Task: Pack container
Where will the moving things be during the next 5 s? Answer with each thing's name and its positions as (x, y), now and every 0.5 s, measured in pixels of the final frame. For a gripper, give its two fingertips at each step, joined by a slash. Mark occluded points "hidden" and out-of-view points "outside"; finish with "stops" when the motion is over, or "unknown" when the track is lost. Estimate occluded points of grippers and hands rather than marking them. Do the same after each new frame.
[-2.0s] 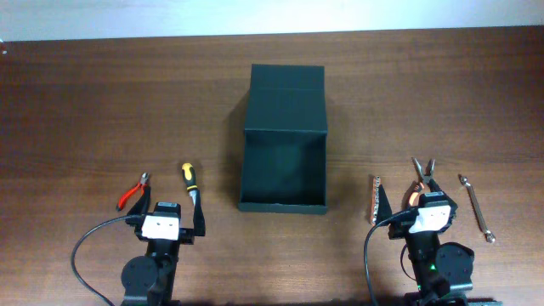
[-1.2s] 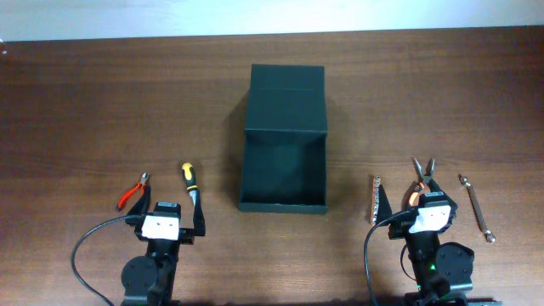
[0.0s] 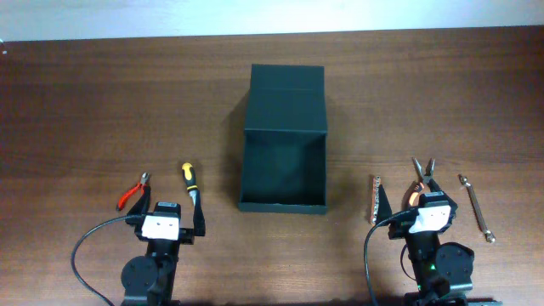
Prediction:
orange socket rail: (376, 201) (376, 201) (376, 201) (376, 201) (376, 201) (376, 201) (376, 201) (380, 201) (383, 201) (341, 177) (288, 176)
robot's left gripper: (151, 187)/(198, 191) (153, 190)/(198, 193) (160, 198)/(204, 200) (162, 196)/(206, 195) (157, 196)/(201, 195) (157, 196)/(201, 195) (157, 196)/(201, 195) (157, 195)/(201, 194) (157, 195)/(201, 194) (157, 191)/(202, 190) (157, 187)/(201, 186)
robot's right gripper: (382, 187)/(428, 181) (380, 187)/(423, 184) (388, 201)/(434, 202) (377, 194)/(422, 199) (362, 207)/(400, 211) (363, 208)/(399, 211) (367, 208)/(395, 209) (376, 207)/(386, 208) (380, 208)/(382, 208) (354, 148)/(355, 147) (290, 176)/(291, 175)

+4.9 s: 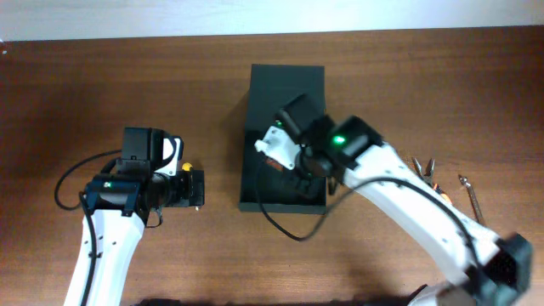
orange socket rail: (290, 172) (283, 192) (284, 198) stops
orange and black long-nose pliers: (428, 189) (428, 189) (428, 189) (428, 189) (428, 189) (428, 189) (428, 189) (430, 189) (423, 175) (354, 146) (284, 168)
robot's left gripper: (157, 187)/(201, 186) (157, 187)/(201, 186) (157, 186)/(201, 185) (157, 186)/(201, 185) (157, 186)/(201, 185) (157, 186)/(201, 185) (157, 186)/(201, 185) (157, 186)/(201, 185) (157, 185)/(201, 184) (156, 184)/(201, 183) (120, 188)/(166, 177)
robot's right gripper: (294, 174)/(294, 173) (287, 198)/(288, 196) (288, 176)/(305, 153) (430, 127)/(485, 138) (421, 185)/(464, 203) (409, 186)/(449, 203) (401, 190)/(438, 206) (413, 194)/(424, 199) (411, 199)/(412, 200) (351, 141)/(352, 141) (283, 183)/(284, 182)

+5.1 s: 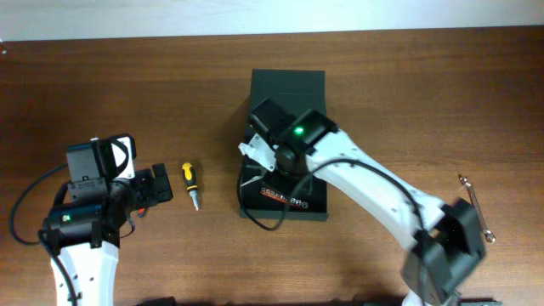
orange and black long-nose pliers: (274, 174) (272, 183) (280, 177) (287, 177) stops
robot's right gripper: (281, 184)/(281, 184) (277, 192)/(277, 192) (295, 183)/(295, 182) (288, 191)/(303, 175) (337, 130)/(380, 112) (487, 148)/(538, 168) (475, 177)/(521, 195) (458, 192)/(501, 199) (446, 201)/(483, 204) (459, 207)/(486, 210) (471, 209)/(477, 210)

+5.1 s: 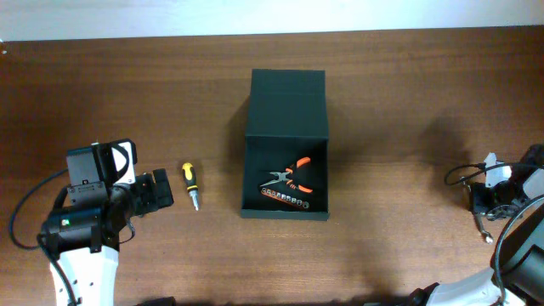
silver wrench: (476, 210) (469, 205) (429, 124) (311, 110) (282, 147) (292, 168) (292, 176) stops
robot's left gripper: (120, 194)/(166, 182) (119, 191)/(165, 179) (119, 191)/(165, 179) (120, 195)/(166, 183) (120, 196)/(166, 185) (120, 196)/(166, 184) (120, 196)/(166, 184) (152, 201)/(197, 197) (174, 199)/(213, 192) (178, 190)/(214, 179) (172, 194)/(209, 181)
robot's right gripper: (472, 209)/(475, 210) (466, 204)/(466, 204) (429, 98)/(429, 98) (296, 117)/(296, 117) (281, 147)/(281, 146) (292, 170)/(292, 170) (288, 176)/(298, 160) (353, 69)/(403, 46) (454, 78)/(503, 90) (439, 118)/(480, 129) (430, 131)/(469, 142)

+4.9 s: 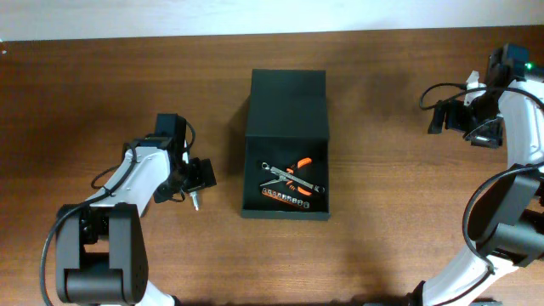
yellow and black screwdriver: (191, 185) (191, 185) (191, 185) (191, 185) (207, 183) (245, 178) (283, 173) (280, 183) stops
robot's left gripper: (173, 194)/(210, 181) (173, 192)/(210, 180) (177, 192)/(209, 182) (190, 188)/(196, 186) (191, 171)/(198, 169) (276, 131)/(281, 138) (283, 171)/(286, 177) (269, 138)/(287, 167) (120, 122)/(172, 126) (132, 175)/(176, 173) (131, 204)/(172, 195)

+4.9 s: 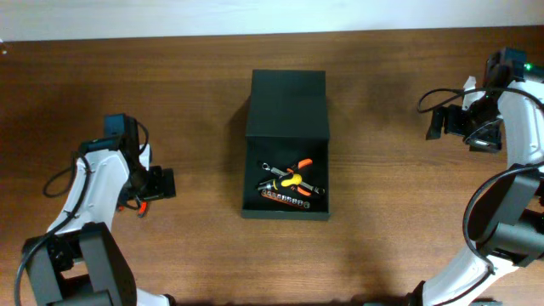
small red cutting pliers: (135, 195) (135, 195) (135, 195) (135, 195) (135, 195) (137, 194) (142, 192) (158, 173) (176, 151) (229, 150) (274, 169)
robot's left gripper: (129, 201)/(170, 193) (135, 201)/(175, 193) (135, 200)/(173, 192) (137, 201)/(173, 192) (141, 199)/(172, 191) (146, 196)/(167, 191) (153, 194)/(159, 192) (155, 193)/(157, 192) (167, 165)/(170, 165) (260, 143)/(262, 145) (279, 170)/(281, 172)
robot's right gripper: (428, 137)/(468, 148) (428, 139)/(468, 149) (428, 140)/(468, 151) (428, 141)/(468, 151) (427, 143)/(467, 154) (427, 146)/(467, 157) (426, 148)/(467, 159) (426, 148)/(467, 159) (426, 148)/(466, 159) (421, 145)/(459, 157) (420, 144)/(457, 157)

